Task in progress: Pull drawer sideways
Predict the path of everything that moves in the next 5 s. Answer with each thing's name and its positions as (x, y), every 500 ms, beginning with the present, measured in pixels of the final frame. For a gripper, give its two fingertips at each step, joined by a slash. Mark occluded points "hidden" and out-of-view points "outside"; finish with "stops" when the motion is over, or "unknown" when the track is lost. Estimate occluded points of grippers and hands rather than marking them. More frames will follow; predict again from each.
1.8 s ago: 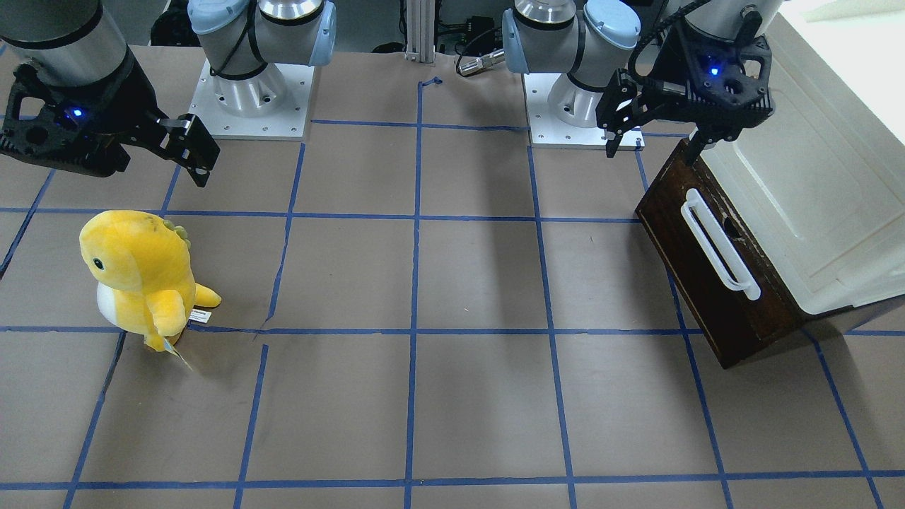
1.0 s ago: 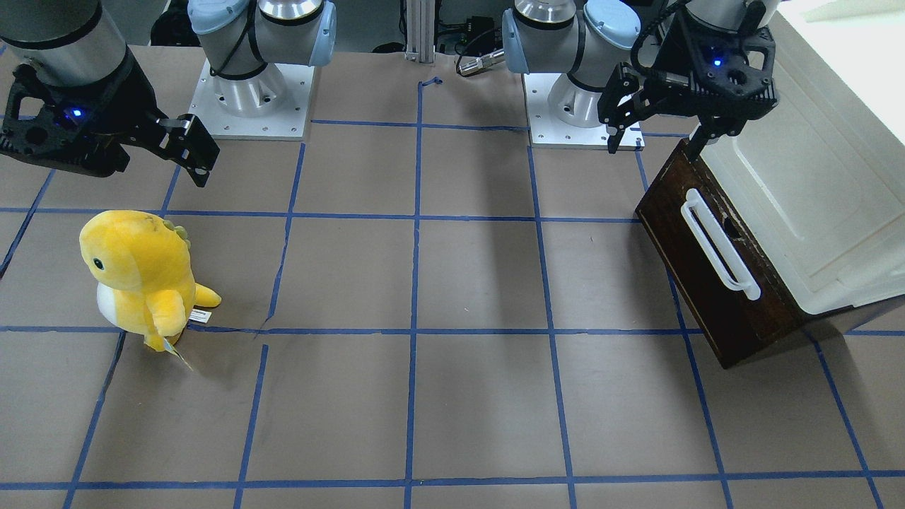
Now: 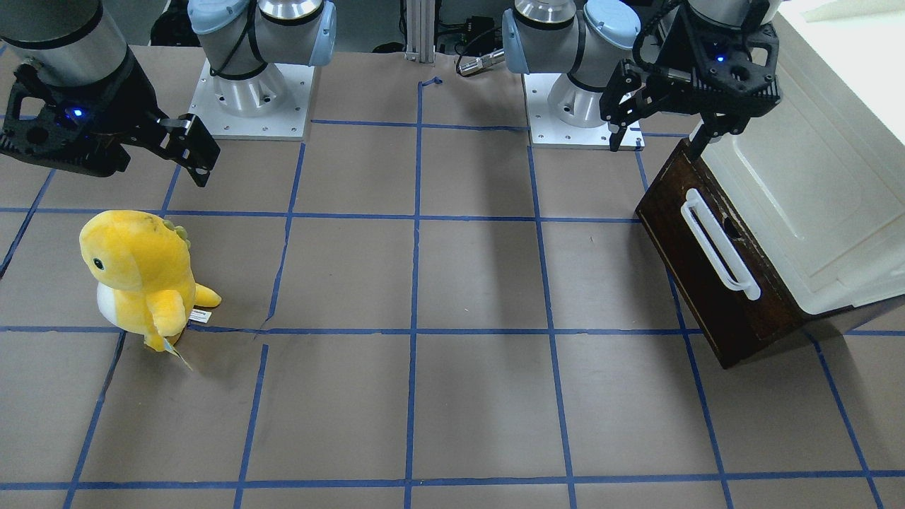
robot's left gripper: (688, 155)/(616, 148) (697, 159)/(625, 157) (655, 179)/(591, 189) (637, 187)/(583, 208) (657, 205)/(609, 231) (676, 237)/(634, 259) (694, 247)/(654, 263) (707, 230)/(669, 249) (714, 231)/(680, 253) (724, 233)/(690, 252) (722, 237)/(701, 249)

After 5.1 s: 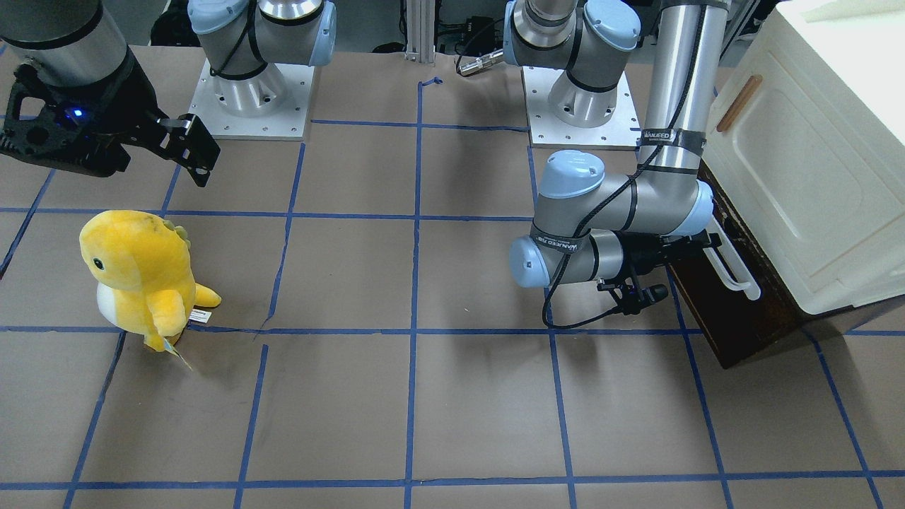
dark brown drawer with white handle: (779, 240) (778, 240) (777, 240) (773, 241) (766, 243) (763, 243) (756, 244) (749, 246) (741, 247) (736, 248) (731, 249)
robot's left gripper: (720, 238)/(703, 248) (717, 241)/(708, 246) (716, 241)/(707, 246) (712, 242)/(704, 246) (705, 242)/(697, 247) (702, 244)/(694, 248) (697, 247)/(689, 251) (690, 248)/(683, 252) (680, 249)/(673, 253) (674, 249)/(667, 253) (668, 249)/(661, 253)

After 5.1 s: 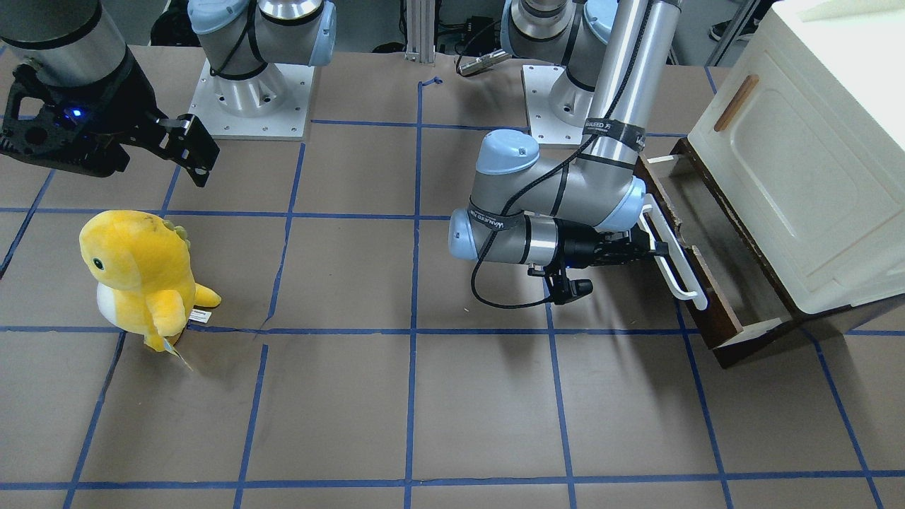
robot's left gripper: (667, 249)/(660, 253) (667, 251)/(660, 255) (667, 253)/(660, 256) (662, 253)/(655, 256) (656, 253)/(649, 256) (654, 253)/(647, 256) (652, 253)/(645, 257) (652, 239)/(624, 256) (637, 202)/(591, 225) (608, 174)/(546, 190) (627, 137)/(560, 142)

